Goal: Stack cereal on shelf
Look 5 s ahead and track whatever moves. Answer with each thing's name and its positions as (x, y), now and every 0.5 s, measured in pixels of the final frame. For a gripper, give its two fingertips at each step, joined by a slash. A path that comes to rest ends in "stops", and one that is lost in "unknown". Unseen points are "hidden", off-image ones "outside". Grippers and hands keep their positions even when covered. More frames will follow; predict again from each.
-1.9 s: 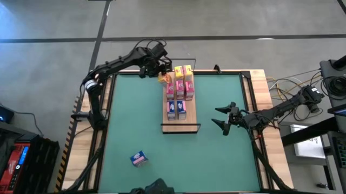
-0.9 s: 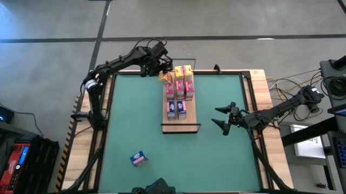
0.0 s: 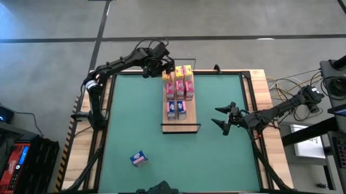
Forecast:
robot's left gripper: (162, 76)/(169, 74) (165, 77)/(171, 75) (165, 77)/(172, 75) (162, 75)/(172, 73) (145, 81)/(158, 80) (130, 102)/(142, 101) (123, 121)/(135, 124) (127, 129)/(137, 136) (130, 140)/(138, 150) (133, 149)/(138, 161) (137, 151)/(141, 164)

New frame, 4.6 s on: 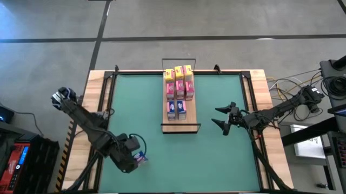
blue cereal box: (139, 159) (142, 159) (145, 159) (149, 158) (158, 153) (167, 148) (174, 145) (176, 143) stops
robot's left gripper: (134, 150)/(138, 162) (137, 151)/(141, 163) (141, 153)/(144, 160) (149, 153)/(151, 160) (158, 151)/(160, 158) (170, 143)/(171, 151) (174, 141)/(176, 148) (176, 138)/(177, 146) (175, 137)/(177, 146) (167, 131)/(169, 144) (146, 121)/(147, 133)

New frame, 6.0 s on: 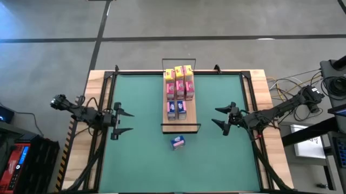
robot's right gripper: (212, 119)/(215, 109) (212, 119)/(215, 109) (212, 120)/(215, 109) (212, 120)/(215, 110) (212, 122)/(213, 112) (210, 131)/(209, 118) (203, 131)/(204, 116) (195, 144)/(194, 129) (186, 149)/(185, 134) (183, 149)/(181, 134) (180, 149)/(178, 135)

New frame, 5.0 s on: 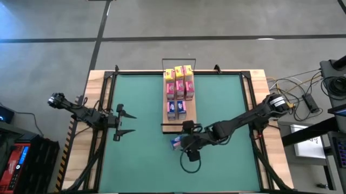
robot's right gripper: (180, 149)/(178, 135) (176, 149)/(174, 135) (176, 149)/(174, 135) (177, 148)/(176, 134) (177, 144)/(180, 129) (184, 138)/(195, 133) (184, 135)/(196, 134) (183, 135)/(195, 137) (178, 139)/(190, 138) (171, 144)/(185, 139) (171, 143)/(184, 137)

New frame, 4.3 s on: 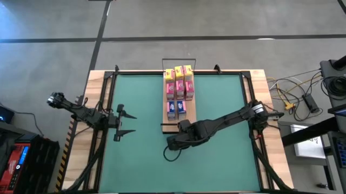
blue cereal box: hidden hidden hidden hidden hidden (187, 144) hidden hidden hidden hidden (196, 108)
robot's right gripper: (174, 142)/(188, 138) (170, 144)/(184, 139) (171, 143)/(184, 137) (172, 142)/(182, 138) (176, 143)/(186, 140) (186, 146)/(196, 144) (199, 141)/(209, 141) (218, 126)/(229, 125) (216, 115)/(223, 107) (203, 112)/(205, 102) (197, 113)/(196, 103)

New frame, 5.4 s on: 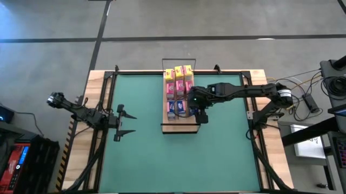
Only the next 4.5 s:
robot's right gripper: (193, 114)/(193, 104) (192, 115)/(191, 105) (191, 116)/(191, 106) (191, 118)/(190, 106) (189, 117)/(188, 104) (193, 114)/(193, 100) (205, 118)/(203, 103) (211, 120)/(210, 106) (213, 121)/(212, 107) (213, 119)/(213, 105)

